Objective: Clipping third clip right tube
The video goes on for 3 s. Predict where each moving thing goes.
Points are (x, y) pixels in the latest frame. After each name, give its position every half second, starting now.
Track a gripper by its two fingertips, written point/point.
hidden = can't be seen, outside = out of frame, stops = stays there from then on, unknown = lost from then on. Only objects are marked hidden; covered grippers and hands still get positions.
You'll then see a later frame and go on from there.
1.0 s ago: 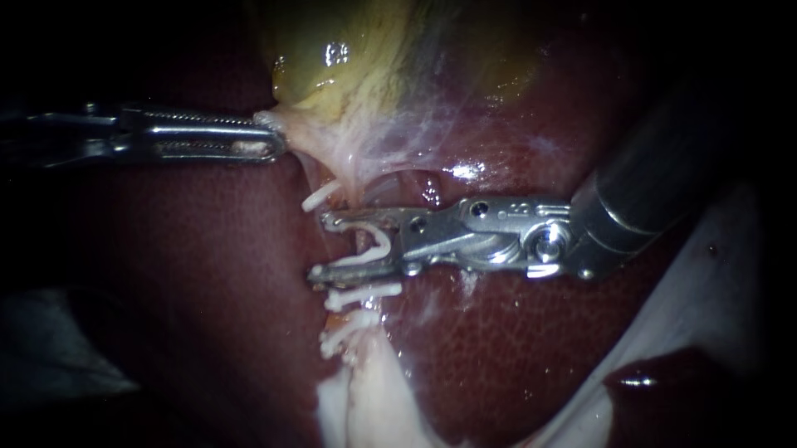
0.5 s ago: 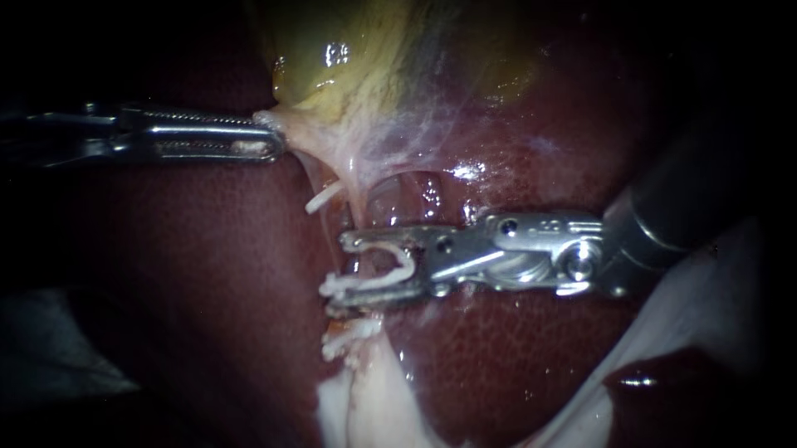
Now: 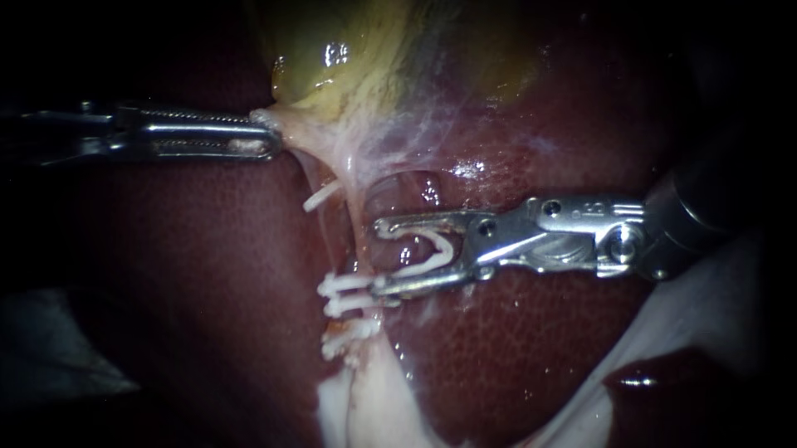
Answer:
white surgical clip: (418, 255) (413, 243) (382, 242) (350, 242) (344, 243) stops
right gripper: (377, 227)/(374, 292) (374, 220)/(375, 276) (340, 221)/(341, 275) (306, 221)/(307, 273) (300, 229)/(301, 269) (301, 237)/(302, 264) (301, 243)/(303, 261)

